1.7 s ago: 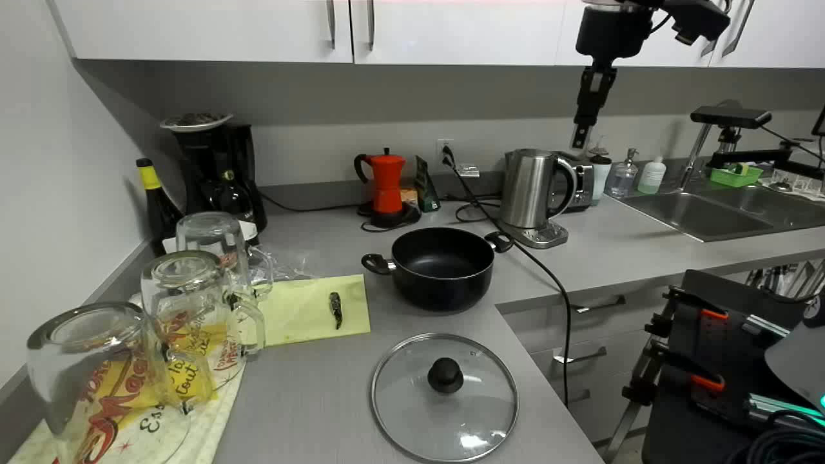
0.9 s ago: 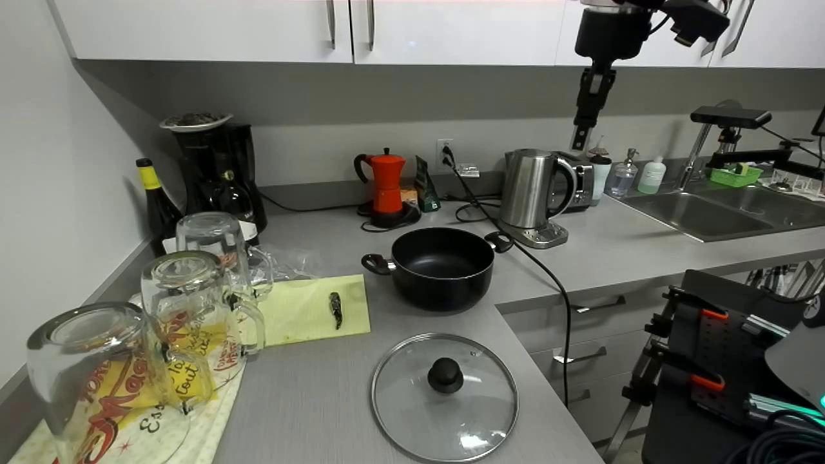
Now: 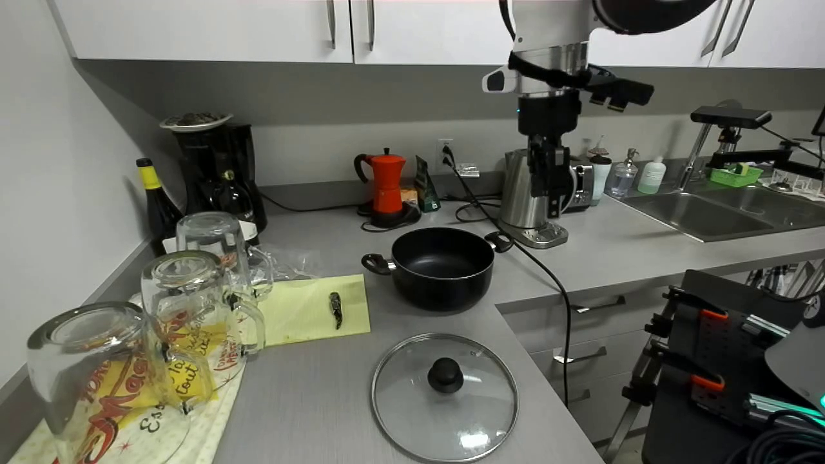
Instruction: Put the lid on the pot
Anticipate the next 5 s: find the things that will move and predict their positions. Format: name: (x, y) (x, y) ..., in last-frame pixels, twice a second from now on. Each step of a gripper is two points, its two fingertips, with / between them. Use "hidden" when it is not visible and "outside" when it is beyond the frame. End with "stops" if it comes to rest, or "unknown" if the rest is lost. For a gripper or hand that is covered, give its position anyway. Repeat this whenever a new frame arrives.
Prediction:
glass lid with black knob: (445, 396) (445, 396) (445, 396) (445, 396) (445, 396) (445, 396) (447, 399) (448, 400) (445, 398) (441, 387) (431, 346)
gripper: (537, 195)/(549, 218) (505, 238)/(522, 262) (474, 276)/(495, 304) (460, 307)/(485, 336) (445, 335)/(476, 363) (438, 352)/(471, 378) (435, 362)/(469, 387) (438, 366)/(461, 383) (437, 367)/(455, 380) (431, 359)/(450, 373) (424, 318)/(443, 331)

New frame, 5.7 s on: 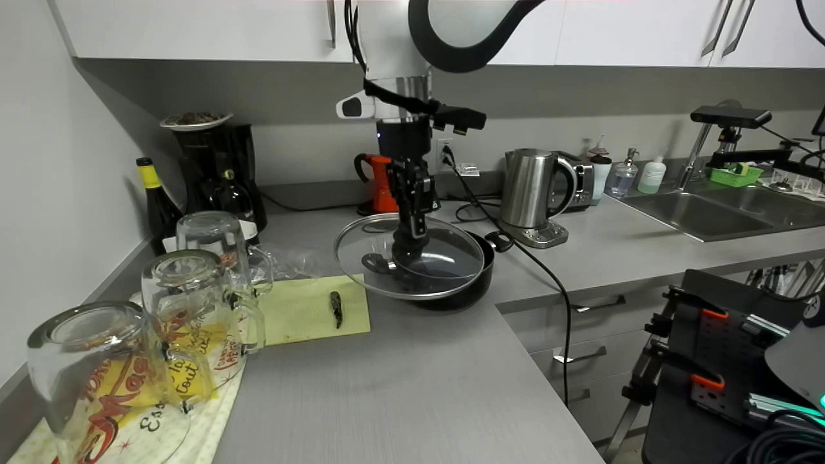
glass lid with black knob: (410, 256) (418, 241) (427, 226) (430, 227) (428, 233) (428, 233) (429, 237) (430, 240) (433, 241) (437, 242) (441, 242)
gripper: (407, 226)/(418, 236) (416, 199)/(422, 207) (427, 201)/(429, 208) (433, 204)/(432, 210) (431, 212)/(429, 218) (431, 215)/(428, 220) (432, 217)/(428, 222) (434, 223)/(429, 227) (434, 226)/(430, 230) (440, 224)/(435, 228) (445, 222)/(441, 226)

